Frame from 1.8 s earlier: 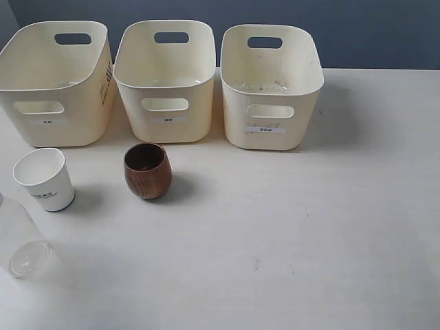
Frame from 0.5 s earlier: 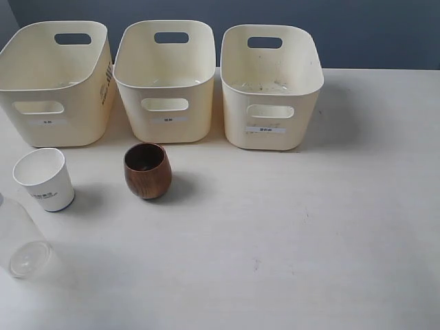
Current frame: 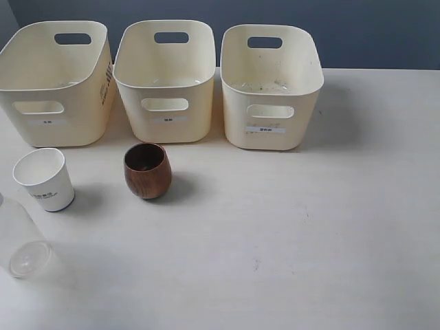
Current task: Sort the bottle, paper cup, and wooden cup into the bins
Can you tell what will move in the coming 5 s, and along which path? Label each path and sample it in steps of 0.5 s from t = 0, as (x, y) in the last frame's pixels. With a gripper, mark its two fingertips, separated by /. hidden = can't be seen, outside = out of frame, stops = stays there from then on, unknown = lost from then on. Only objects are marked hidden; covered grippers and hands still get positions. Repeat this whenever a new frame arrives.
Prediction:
brown wooden cup: (148, 171) (148, 171) (148, 171) (148, 171) (146, 170) (143, 168) (114, 120) (47, 5) (52, 17) (59, 33) (64, 49)
robot's right gripper: outside outside (209, 65)/(209, 65) (132, 141)/(152, 107) (126, 177)/(139, 144) (131, 185)/(135, 175) (116, 149)/(118, 144) (39, 13)/(42, 7) (42, 14)/(45, 10) (57, 57)/(59, 53) (55, 56)/(59, 49)

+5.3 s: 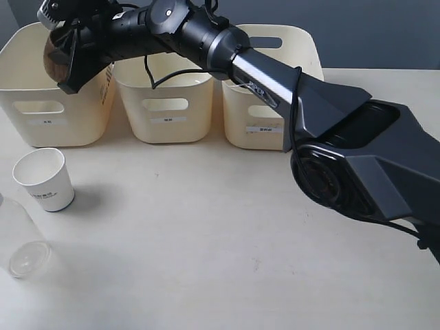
brown wooden cup: (65, 58) (76, 71) (77, 77) (74, 76) (74, 76) (74, 76) (74, 76) (74, 76) hidden hidden (74, 76)
white paper cup: (45, 179) (45, 179) (45, 179) (45, 179) (45, 179) (45, 179) (45, 179) (45, 179) hidden hidden (177, 25)
robot's right gripper: (54, 57)/(60, 47) (43, 56)/(59, 30) (54, 10)/(55, 9) (43, 27)/(43, 27) (64, 162)/(64, 162) (67, 177)/(61, 161) (56, 178)/(38, 140) (63, 195)/(49, 167) (66, 184)/(65, 183) (74, 75)/(74, 74) (165, 21)/(165, 20)

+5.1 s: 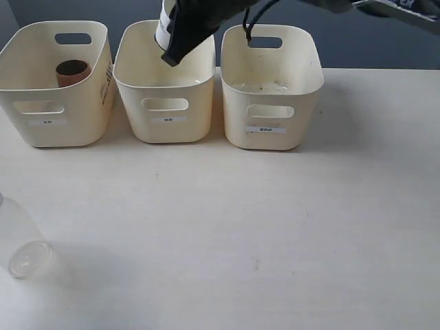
white paper cup: (177, 25) (184, 67) (184, 84) (179, 75) stops
robot's right gripper: (172, 35)/(172, 34) (176, 73)/(176, 72) (170, 80)/(180, 64) (143, 17)/(150, 6) (137, 26)/(137, 26) (65, 134)/(65, 134) (13, 213)/(54, 162) outside/(20, 163) outside/(14, 161) outside/(1, 168) outside

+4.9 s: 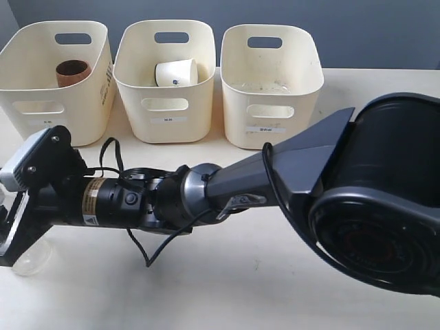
clear plastic bottle: (21, 234) (21, 230) (27, 217) hidden hidden (305, 13) (272, 37) (264, 54) (263, 68) (261, 76) (255, 76)
robot's right gripper: outside outside outside/(13, 169) (39, 162)/(69, 133) outside outside outside (243, 31)/(267, 21) (250, 47)/(273, 41) (252, 58)/(275, 53) (247, 61)/(280, 54)

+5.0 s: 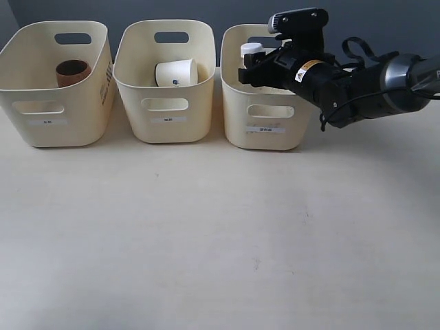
clear plastic bottle: (256, 76) (249, 75) (258, 82) stops
robot's right gripper: (247, 61)/(280, 54) (260, 3)/outside outside outside outside outside stops

